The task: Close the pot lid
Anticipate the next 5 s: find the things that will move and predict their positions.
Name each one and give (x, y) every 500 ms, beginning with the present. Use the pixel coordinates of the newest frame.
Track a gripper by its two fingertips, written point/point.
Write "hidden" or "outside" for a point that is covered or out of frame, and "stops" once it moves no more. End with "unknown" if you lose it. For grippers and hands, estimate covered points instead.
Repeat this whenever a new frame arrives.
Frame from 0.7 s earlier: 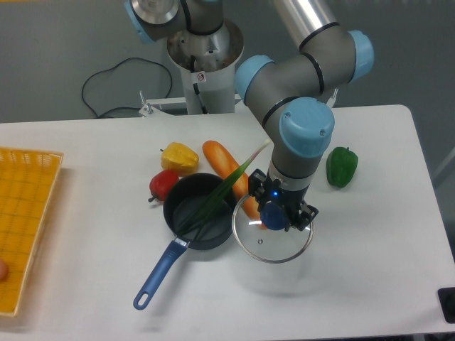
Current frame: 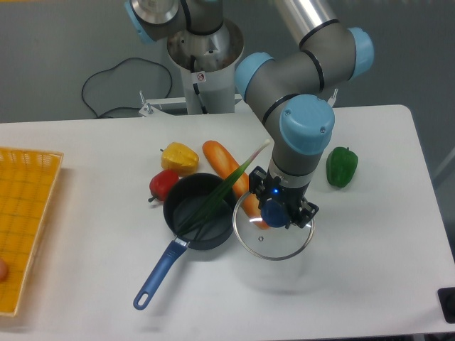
glass pot lid with blue knob: (273, 224) (268, 216) (263, 208) (255, 201) (236, 198) (219, 195) (210, 195) (206, 196) (203, 197) stops
gripper: (287, 224)/(264, 207) (288, 212)/(266, 195) (284, 203)/(262, 186) (268, 204)/(244, 188) (246, 202)/(223, 187) (229, 200)/(207, 184) (217, 200)/(196, 184) (212, 203)/(191, 187) (211, 205)/(190, 189) stops

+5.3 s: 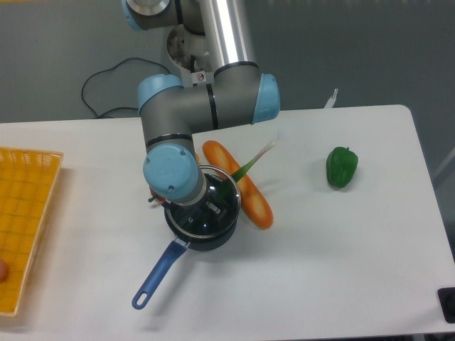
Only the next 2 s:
gripper: (214, 209)/(188, 189) (217, 208)/(185, 184) (246, 206)/(211, 183) (293, 186)/(257, 163) (325, 168)/(290, 144)

